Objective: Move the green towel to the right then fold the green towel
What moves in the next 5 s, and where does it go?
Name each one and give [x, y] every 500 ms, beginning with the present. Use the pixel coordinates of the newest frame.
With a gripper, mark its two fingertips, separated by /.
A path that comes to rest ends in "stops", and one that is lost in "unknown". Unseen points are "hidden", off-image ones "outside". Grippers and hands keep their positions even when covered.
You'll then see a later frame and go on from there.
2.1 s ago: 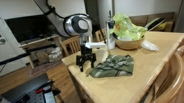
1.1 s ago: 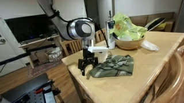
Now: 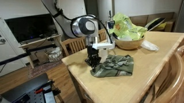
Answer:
green towel: [115, 66] [114, 66] [114, 66] [116, 64] [117, 63] [118, 62] [119, 62] [119, 63] stops
gripper: [95, 72]/[95, 72] [99, 61]/[99, 61] [99, 62]/[98, 63] [105, 54]/[104, 54] [111, 51]/[110, 52] [119, 50]/[119, 51] [119, 51]/[118, 51] [116, 56]/[116, 56] [116, 58]/[115, 59] stops

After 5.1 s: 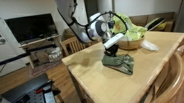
green towel: [119, 64] [119, 62] [120, 61] [120, 61] [120, 61] [115, 66] stops
gripper: [116, 57]/[115, 57] [119, 54]/[118, 54] [121, 55]/[121, 55] [122, 56]/[121, 56] [124, 53]/[122, 55] [127, 48]/[120, 53] [128, 47]/[119, 54] [119, 53]/[112, 59] [119, 54]/[111, 60] [109, 59]/[101, 64] [101, 66]/[93, 70]

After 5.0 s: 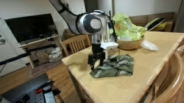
gripper: [101, 66]/[93, 70] [107, 63]/[98, 67] [105, 63]/[96, 67] [96, 70]/[86, 73] [92, 71]/[82, 74] [93, 70]/[83, 73] [95, 67]/[86, 70] [94, 67]/[84, 71] [94, 70]/[84, 73] [95, 69]/[85, 73] [97, 70]/[88, 73]

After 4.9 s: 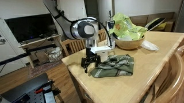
green towel: [115, 67] [115, 67] [115, 67] [115, 67] [115, 66] [115, 65] [115, 64] [114, 60] [114, 60] [113, 61] [112, 63]
gripper: [96, 69]/[87, 73] [98, 71]/[89, 74] [97, 72]/[93, 74] [96, 73]/[95, 73] [100, 63]/[100, 63] [100, 60]/[100, 60] [101, 54]/[101, 54] [103, 45]/[102, 45] [102, 45]/[102, 45] [96, 50]/[95, 50] [89, 52]/[89, 52]

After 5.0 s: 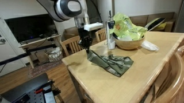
green towel: [112, 63] [108, 64] [103, 65] [103, 66] [103, 66] [103, 63] [104, 61] stops
gripper: [89, 52]/[89, 52] [84, 52]/[84, 52] [80, 53]/[79, 54] [78, 54]/[78, 55] [78, 54]/[78, 54] [84, 46]/[84, 46] [87, 42]/[87, 42] [88, 40]/[88, 40] [88, 43]/[88, 43] [89, 42]/[89, 42] [91, 41]/[91, 41]

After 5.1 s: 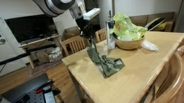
green towel: [105, 62] [105, 62] [106, 61] [108, 59] [108, 61] [108, 62] stops
gripper: [92, 42]/[91, 42] [95, 43]/[95, 44] [99, 42]/[98, 42] [112, 37]/[112, 37] [111, 46]/[111, 46] [111, 50]/[111, 50] [112, 50]/[111, 50] [116, 46]/[116, 46] [114, 53]/[114, 54] [117, 55]/[117, 56] [121, 53]/[118, 56]

